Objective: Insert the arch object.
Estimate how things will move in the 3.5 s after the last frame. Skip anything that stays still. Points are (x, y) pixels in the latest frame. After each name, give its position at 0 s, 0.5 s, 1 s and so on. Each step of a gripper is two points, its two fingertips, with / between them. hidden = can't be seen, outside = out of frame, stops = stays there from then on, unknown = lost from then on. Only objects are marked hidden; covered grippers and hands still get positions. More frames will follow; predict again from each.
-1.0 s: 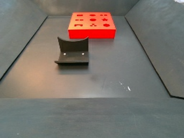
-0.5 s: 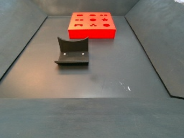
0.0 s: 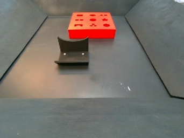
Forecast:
blue arch peg: hidden (83, 1) (77, 2) (75, 5) (76, 9) (77, 14) (77, 18) (78, 22)
robot gripper: outside outside outside (68, 1)/(80, 1) (70, 6)/(81, 6) (71, 11)/(82, 11) (72, 15)/(82, 15) (73, 20)/(82, 20)

